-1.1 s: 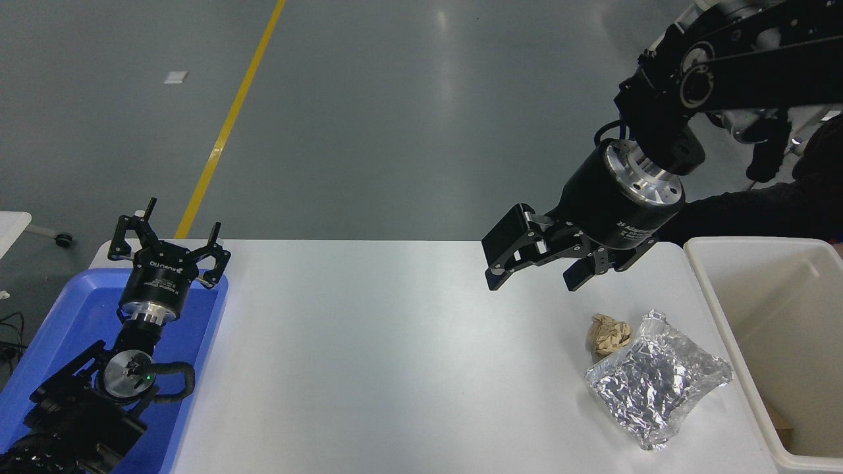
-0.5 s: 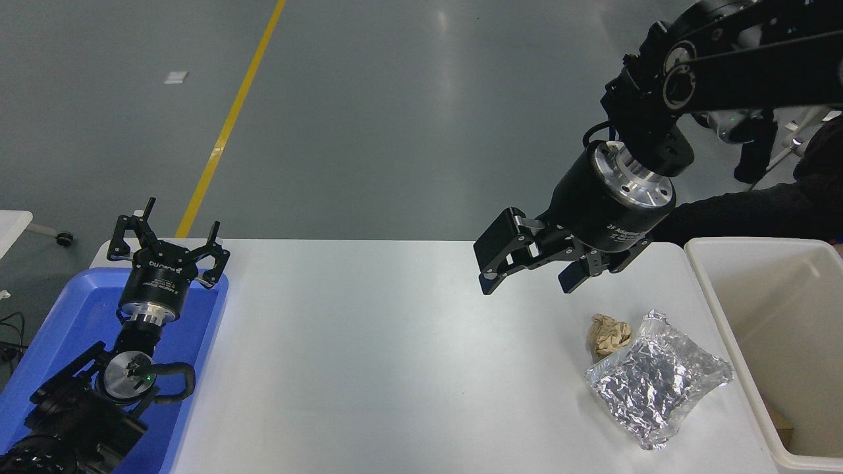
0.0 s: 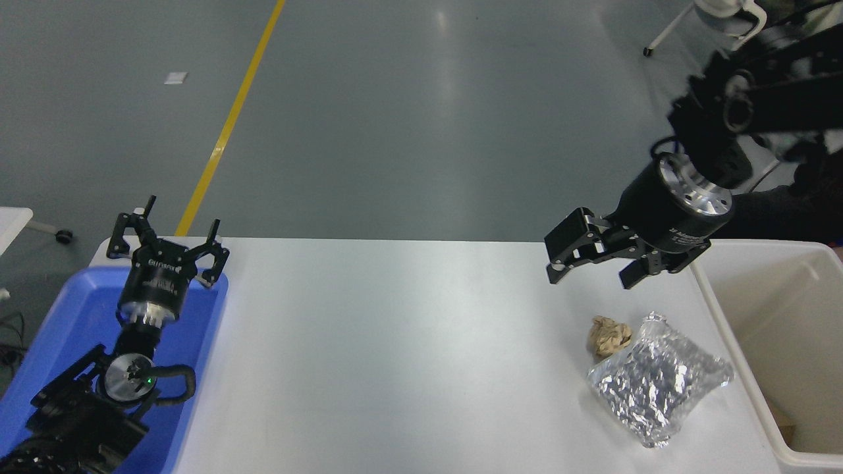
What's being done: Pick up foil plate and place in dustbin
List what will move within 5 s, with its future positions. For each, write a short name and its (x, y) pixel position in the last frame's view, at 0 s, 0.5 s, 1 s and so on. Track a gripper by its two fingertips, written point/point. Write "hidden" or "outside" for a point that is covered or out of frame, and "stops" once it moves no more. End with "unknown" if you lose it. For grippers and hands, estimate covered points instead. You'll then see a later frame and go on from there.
crumpled silver foil plate: (656, 378) (656, 378) (656, 378) (656, 378) (659, 380) (686, 357) (733, 280) (750, 208) (794, 211) (832, 274) (804, 324)
robot's right gripper: (547, 283)/(616, 285) (682, 317)/(742, 344) (699, 370)/(756, 403) (675, 408)/(696, 419) (688, 413)/(688, 413) (715, 385)/(715, 385) (789, 283)/(789, 283) (793, 203)/(793, 203) outside outside outside

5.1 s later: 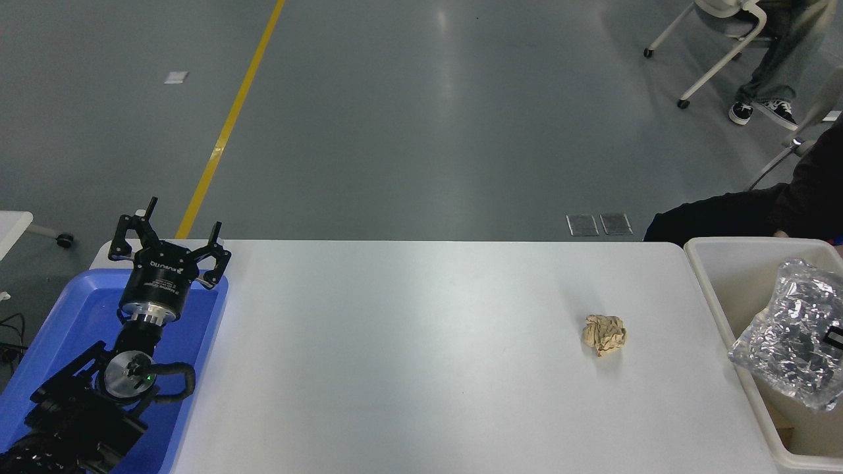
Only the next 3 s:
crumpled silver foil plate: (798, 334) (775, 368) hidden hidden hidden hidden hidden
robot's right gripper: outside (826, 332)/outside (784, 352)/outside (649, 347)/(714, 366) (629, 244)/(698, 257) (614, 245)/(684, 255) (584, 230)/(652, 246)

